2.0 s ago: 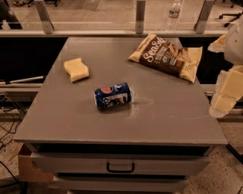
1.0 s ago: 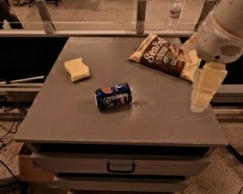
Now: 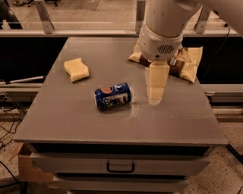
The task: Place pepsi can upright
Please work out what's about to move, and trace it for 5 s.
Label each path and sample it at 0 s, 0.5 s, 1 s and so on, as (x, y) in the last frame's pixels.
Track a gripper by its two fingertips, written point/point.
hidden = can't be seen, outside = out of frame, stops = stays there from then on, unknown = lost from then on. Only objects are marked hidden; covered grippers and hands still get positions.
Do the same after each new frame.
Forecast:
blue Pepsi can: (113, 96) (113, 96) (113, 96) (113, 96) (113, 96) (113, 96) (113, 96) (114, 98) (118, 93) (123, 86) (128, 78)
robot gripper with cream fingers: (154, 103)/(136, 49) (144, 102)/(129, 52) (132, 102)/(118, 57) (119, 105)/(107, 61) (111, 109)/(101, 65) (108, 112)/(99, 69) (107, 113)/(100, 73) (107, 112)/(101, 84) (110, 106)/(105, 83) (115, 98)/(110, 75) (119, 89)/(115, 67)

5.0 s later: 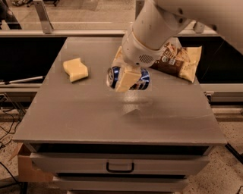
blue Pepsi can: (128, 78) (128, 74) (123, 72) (119, 77) (119, 82) (120, 84) (121, 86) stops
robot gripper with cream fingers: (119, 89)/(115, 67) (118, 83)/(116, 59) (114, 80)/(114, 56) (110, 83)/(113, 60) (111, 86)/(115, 64) (112, 87)/(117, 67) (114, 88)/(118, 69) (114, 89)/(119, 69) (115, 89)/(120, 70) (117, 96)/(122, 67) (123, 106)/(129, 61)

